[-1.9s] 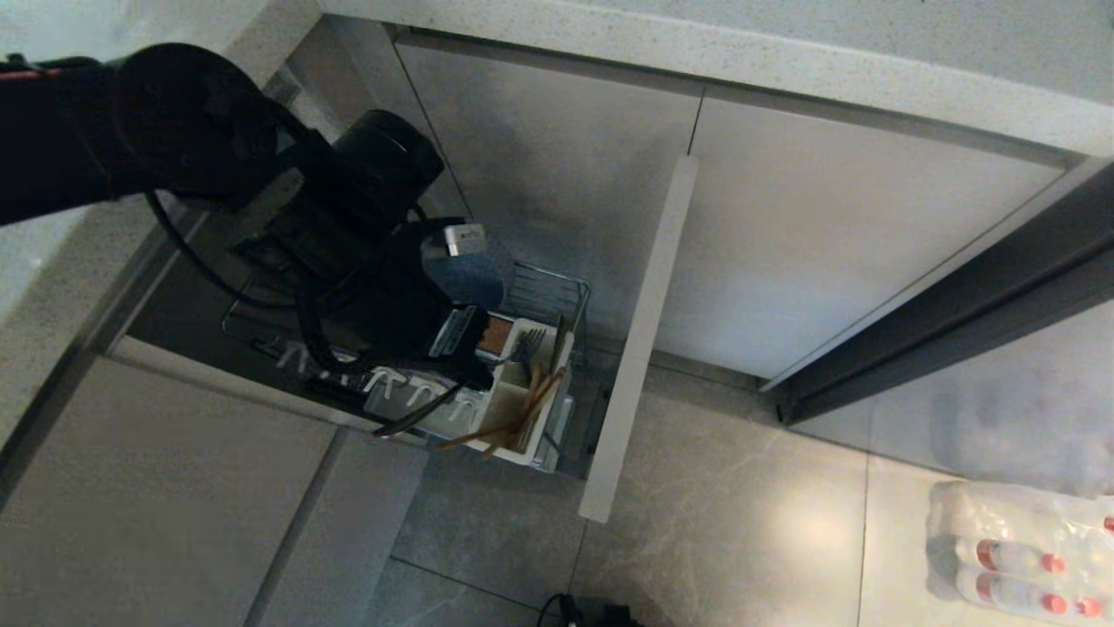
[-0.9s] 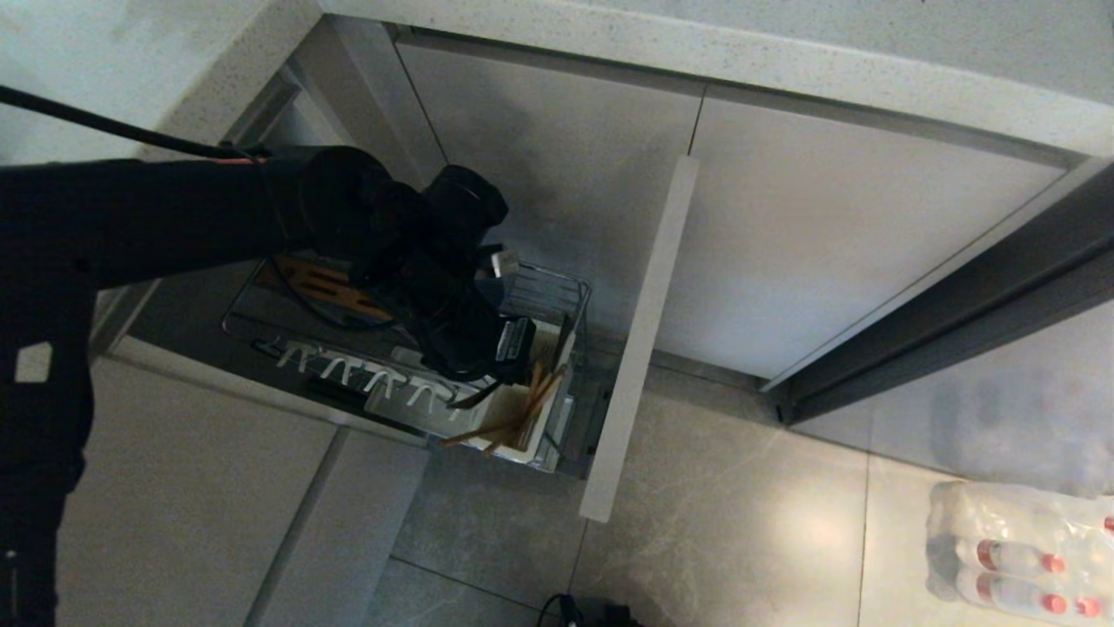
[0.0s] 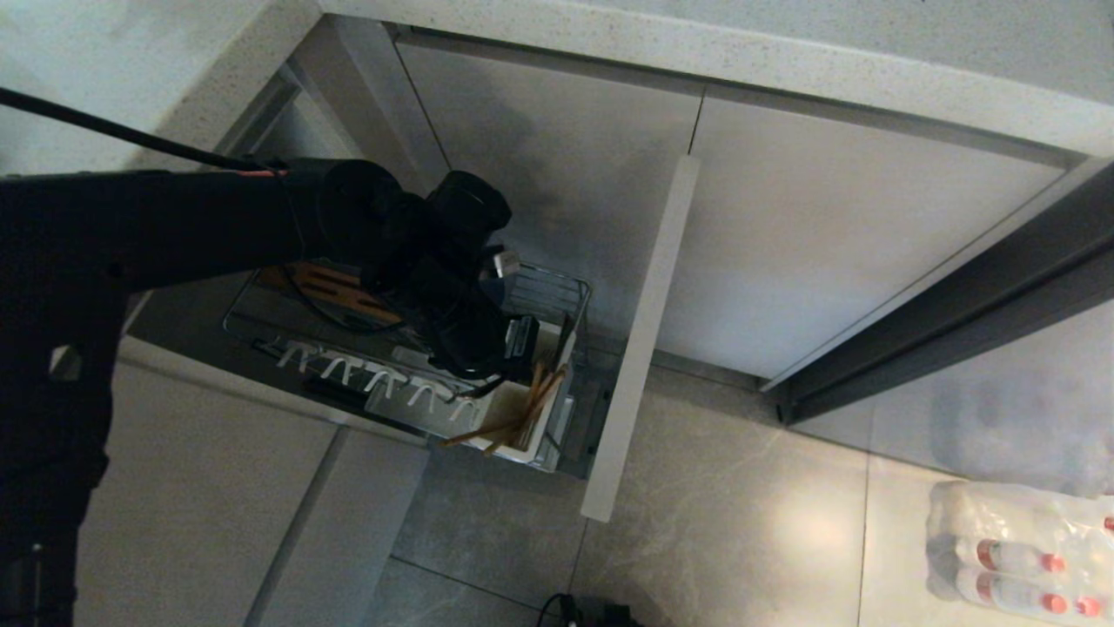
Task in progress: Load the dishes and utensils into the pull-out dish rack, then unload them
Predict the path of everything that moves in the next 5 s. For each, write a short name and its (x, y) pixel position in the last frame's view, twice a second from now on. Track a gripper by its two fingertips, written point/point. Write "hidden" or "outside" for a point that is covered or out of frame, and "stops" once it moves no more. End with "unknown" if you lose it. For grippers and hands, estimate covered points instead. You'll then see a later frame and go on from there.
robot's left gripper: (523, 374)/(524, 374) (501, 371)/(546, 373) (468, 341)/(538, 339) (444, 307)/(486, 303) (389, 236)/(391, 236) (76, 62)/(77, 60) outside outside outside outside outside

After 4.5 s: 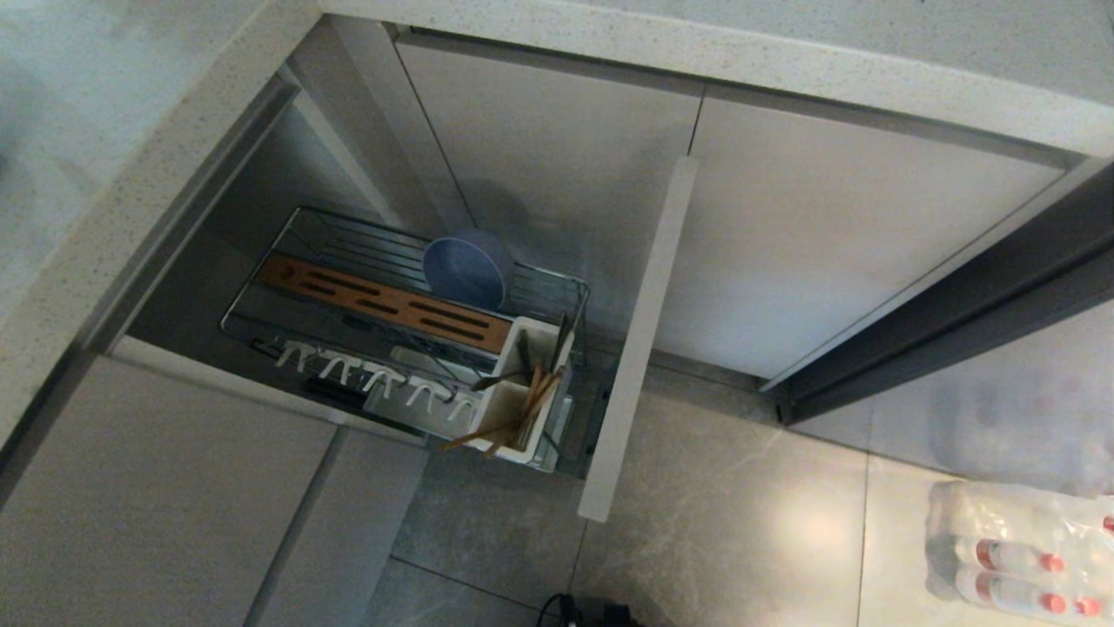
robot's left gripper: outside outside outside outside/(5, 93) outside outside outside outside outside stops

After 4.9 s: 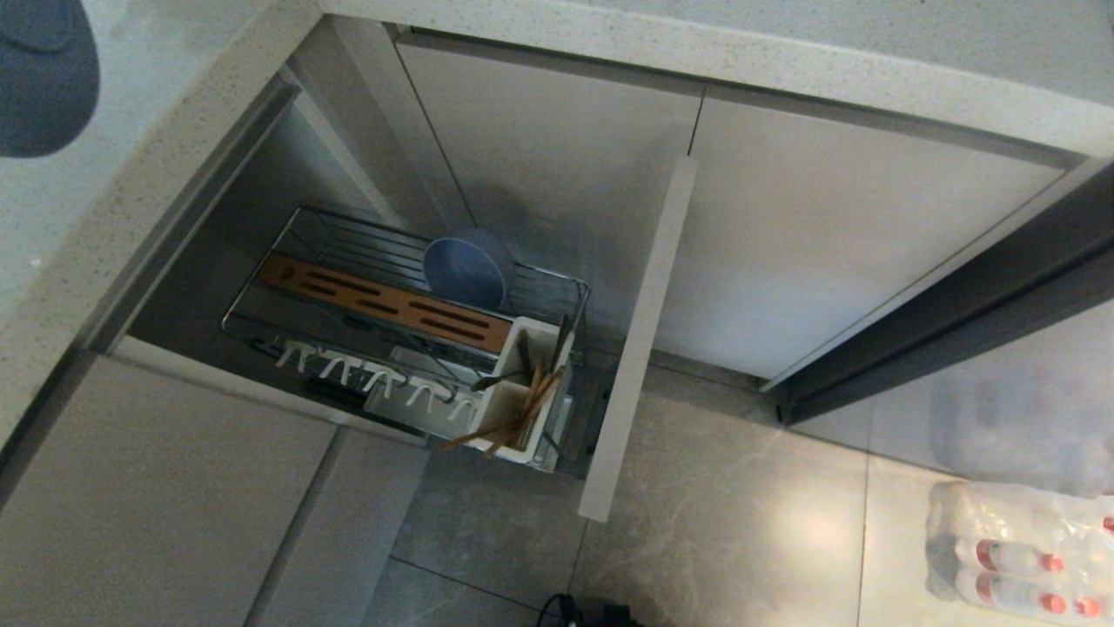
blue plate: (14, 44) (68, 125) (187, 189) (313, 205) (365, 229) (372, 277) (372, 305) (377, 300) (380, 296) stops
robot's left gripper: outside outside outside (289, 63)/(289, 60) (326, 99)/(326, 96) (350, 170)/(350, 167) (350, 217)/(350, 215) (348, 202)/(349, 200) (351, 202)/(351, 199) (349, 205)/(349, 203) (339, 200)/(339, 198)

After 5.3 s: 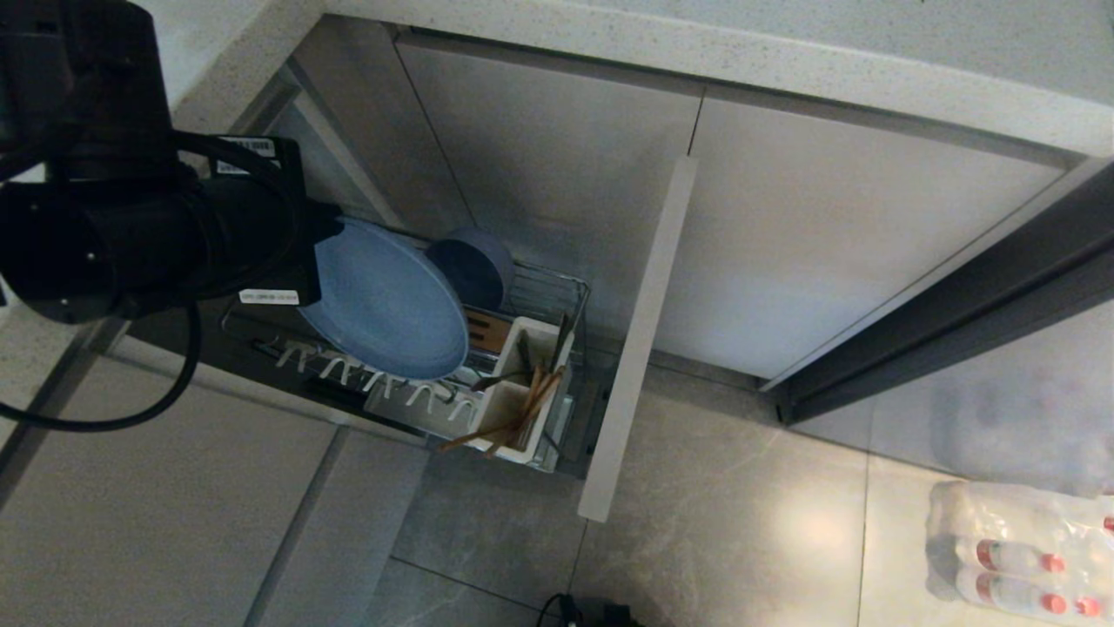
blue plate: (379, 298) (386, 299) (383, 319) (386, 306) (386, 286) (392, 295) (394, 307) (397, 277) (398, 283) (402, 292) (404, 299)
robot's left gripper: (333, 211)/(333, 209) (338, 214)/(338, 212) (335, 238)/(335, 235) (331, 223)/(330, 221) (322, 197)/(322, 195) (337, 216)/(336, 214) (346, 232)/(346, 230) (336, 192)/(336, 190) (339, 202)/(338, 200) (346, 215)/(345, 213) (350, 222)/(349, 220)

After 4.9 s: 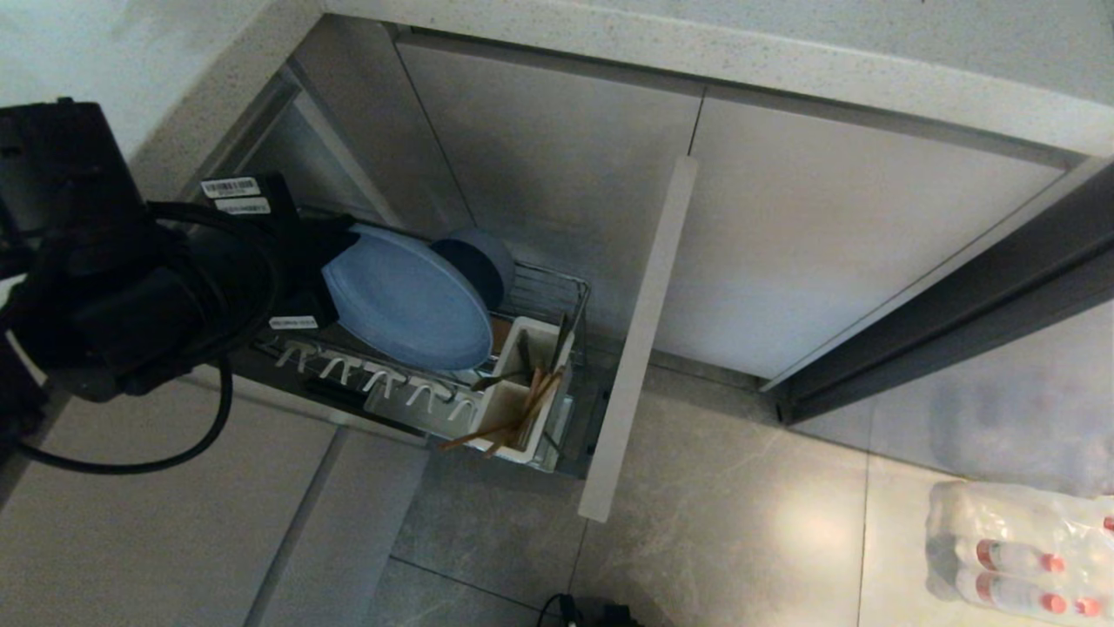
blue plate: (404, 298) (406, 308) (410, 317) (416, 319) (420, 331) (420, 334) stops
robot's left gripper: (350, 222)/(349, 220) (349, 238)/(348, 235) (357, 254)/(356, 252) (373, 260)/(373, 258) (390, 289)/(390, 288) (391, 290)/(391, 288) (387, 314)/(385, 261) (373, 327)/(369, 241) (343, 310)/(334, 205) (294, 201)/(294, 196) (144, 16)/(143, 11)

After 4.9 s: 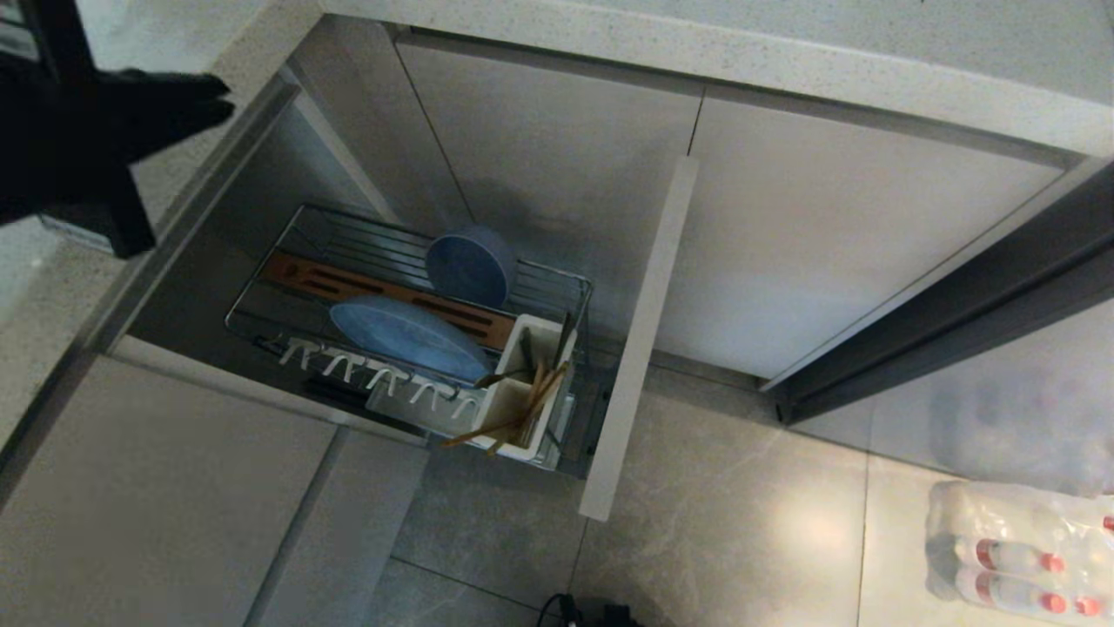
robot's left gripper: (215, 86)/(214, 82) outside outside outside outside outside outside outside outside outside outside

